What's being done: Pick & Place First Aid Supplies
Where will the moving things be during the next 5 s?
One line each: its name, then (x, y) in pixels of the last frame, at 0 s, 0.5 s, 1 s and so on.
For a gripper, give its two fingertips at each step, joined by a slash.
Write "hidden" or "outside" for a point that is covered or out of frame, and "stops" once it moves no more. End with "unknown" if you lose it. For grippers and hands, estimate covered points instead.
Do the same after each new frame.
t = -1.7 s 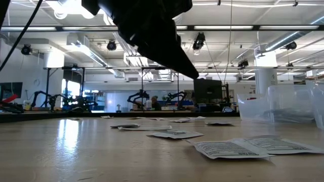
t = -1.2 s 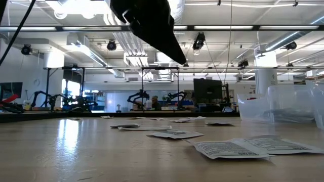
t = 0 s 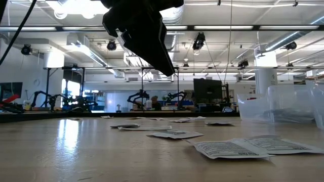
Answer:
robot's left gripper: (171, 72)/(170, 74) (171, 72)/(170, 74) (171, 72)/(170, 75) (165, 73)/(164, 75) (153, 79)/(149, 80) (149, 78)/(143, 79) (124, 86)/(113, 87) (122, 52)/(113, 45) (109, 61)/(101, 55) (105, 66)/(96, 60) (105, 66)/(96, 60)
robot's right gripper: outside outside outside outside outside (262, 37)/(257, 39) (230, 66)/(229, 68) (219, 80)/(218, 81) (215, 104)/(212, 103) (217, 119)/(214, 118) (222, 122)/(220, 122)

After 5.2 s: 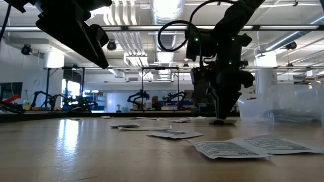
small square printed packet: (223, 122) (232, 107) (244, 69) (264, 81) (274, 91) (276, 94) (276, 95) (280, 95) (286, 99) (290, 111) (290, 111)
long narrow wrapped bandage: (145, 128) (145, 128) (145, 128) (145, 128) (145, 128) (145, 128) (147, 128) (146, 126) (142, 125) (137, 125) (137, 125)
robot's left gripper: (105, 66)/(96, 60) (105, 66)/(96, 60) (106, 66)/(98, 60) (113, 72)/(108, 70) (120, 96)/(114, 98) (125, 110)/(120, 117) (134, 119)/(131, 127) (128, 128)/(126, 132) (126, 127)/(126, 127) (133, 101)/(133, 101) (123, 100)/(123, 100)
robot's right gripper: (221, 122)/(221, 122) (230, 106)/(230, 106) (243, 60)/(243, 60) (264, 74)/(264, 74) (276, 88)/(276, 88) (276, 89)/(276, 88) (276, 89)/(275, 87) (276, 89)/(276, 88) (287, 91)/(286, 91) (295, 88)/(294, 88) (282, 68)/(281, 69)

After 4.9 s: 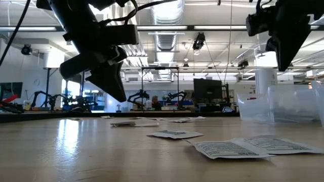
small square printed packet: (123, 123) (123, 123) (123, 123) (123, 123) (125, 117) (145, 89) (166, 62) (184, 35) (194, 15) (199, 15) (220, 36)
robot's left gripper: (123, 100)/(123, 100) (124, 104)/(121, 108) (131, 114)/(129, 122) (127, 122)/(126, 128) (119, 132)/(119, 132) (129, 112)/(129, 112) (157, 67)/(157, 67) (185, 17)/(185, 17) outside outside outside
robot's right gripper: (284, 69)/(283, 71) (282, 67)/(281, 68) (281, 67)/(280, 68) (281, 67)/(280, 68) (282, 67)/(281, 68) (290, 60)/(288, 62) outside/(281, 3) (257, 0)/(248, 5) outside/(206, 3) (206, 9)/(201, 12) (213, 28)/(213, 28)

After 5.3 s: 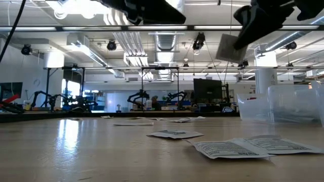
small square printed packet: (232, 49) (258, 56) (268, 69) (278, 81) (283, 99) (286, 111) stops
long narrow wrapped bandage: (134, 124) (134, 124) (134, 124) (134, 124) (133, 124) (133, 122) (133, 113) (150, 94) (172, 69) (194, 45) (214, 25)
robot's left gripper: (184, 21)/(185, 20) (150, 65)/(154, 69) (133, 96)/(132, 97) (120, 111)/(116, 114) (120, 118)/(115, 122) (117, 128)/(114, 130) (115, 132)/(115, 132) (139, 111)/(139, 111) (159, 82)/(159, 82) (188, 62)/(188, 62) (204, 52)/(204, 52)
robot's right gripper: (236, 48)/(236, 48) (260, 54)/(260, 54) (276, 73)/(276, 73) (282, 82)/(282, 82) (286, 82)/(284, 81) (286, 82)/(284, 81) (286, 82)/(284, 82) (298, 71)/(297, 72) outside/(274, 1) outside outside

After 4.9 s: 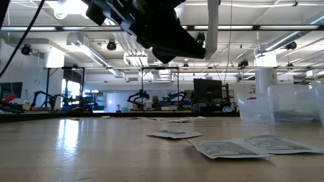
long narrow wrapped bandage: (212, 25) (221, 25) (231, 24) hidden hidden hidden hidden hidden hidden hidden hidden
robot's left gripper: (204, 54)/(204, 54) (206, 47)/(206, 47) (208, 47)/(208, 47) (198, 67)/(196, 64) (157, 70)/(155, 72) (126, 65)/(123, 65) (102, 65)/(101, 66) (88, 88)/(89, 91) (87, 94)/(91, 96) (85, 101)/(91, 104) (76, 114)/(82, 119)
robot's right gripper: outside (228, 8)/(212, 14) (230, 12)/(230, 12) (278, 27)/(278, 27) outside outside outside outside outside outside outside

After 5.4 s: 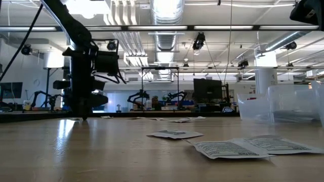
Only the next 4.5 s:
wide white wrapped bandage: (75, 119) (77, 119) (79, 119) (89, 113) (126, 87) (170, 61) (229, 33) (251, 13) (254, 12) (259, 14)
robot's left gripper: (75, 116)/(82, 121) (68, 125)/(76, 128) (72, 128)/(73, 128) (82, 120)/(82, 120) (120, 85)/(120, 85) (161, 49)/(161, 49) (221, 26)/(221, 26) (242, 0)/(242, 0) (241, 1)/(241, 1) (231, 19)/(234, 15)
robot's right gripper: outside outside outside outside outside outside outside (271, 4)/(257, 12) (270, 13)/(270, 13) (284, 26)/(284, 26)

